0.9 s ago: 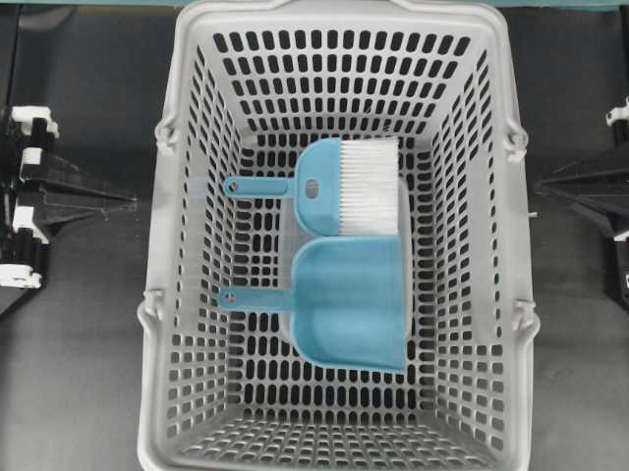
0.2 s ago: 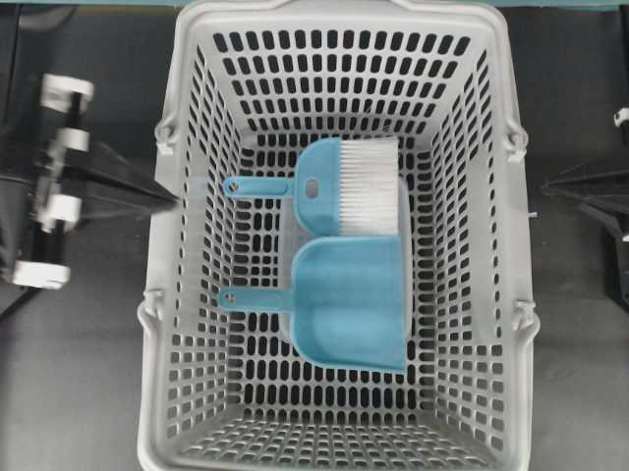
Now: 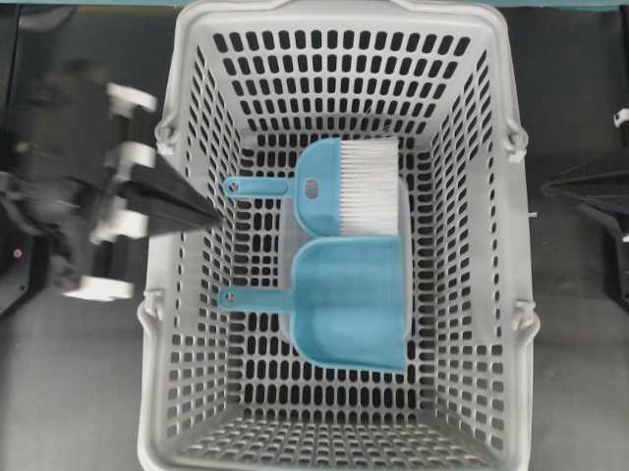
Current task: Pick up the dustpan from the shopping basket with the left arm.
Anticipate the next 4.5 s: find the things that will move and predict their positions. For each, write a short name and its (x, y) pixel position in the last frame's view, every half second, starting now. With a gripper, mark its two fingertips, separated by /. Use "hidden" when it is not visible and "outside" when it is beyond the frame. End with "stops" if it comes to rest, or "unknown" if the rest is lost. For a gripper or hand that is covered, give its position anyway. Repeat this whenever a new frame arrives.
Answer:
blue dustpan: (334, 303) (334, 303) (334, 303) (334, 303) (342, 301) (370, 260) (375, 239) (373, 240) (370, 244) (369, 244)
robot's left gripper: (236, 214)/(234, 222) (297, 245)/(292, 272) (295, 259)/(283, 338) (284, 275)/(274, 347) (282, 296)/(279, 324) (305, 253)/(304, 286) (304, 227)/(302, 262) stops
robot's right gripper: (560, 203)/(559, 188) (561, 209)/(559, 194) (562, 216)/(560, 201) (562, 219)/(560, 204) stops

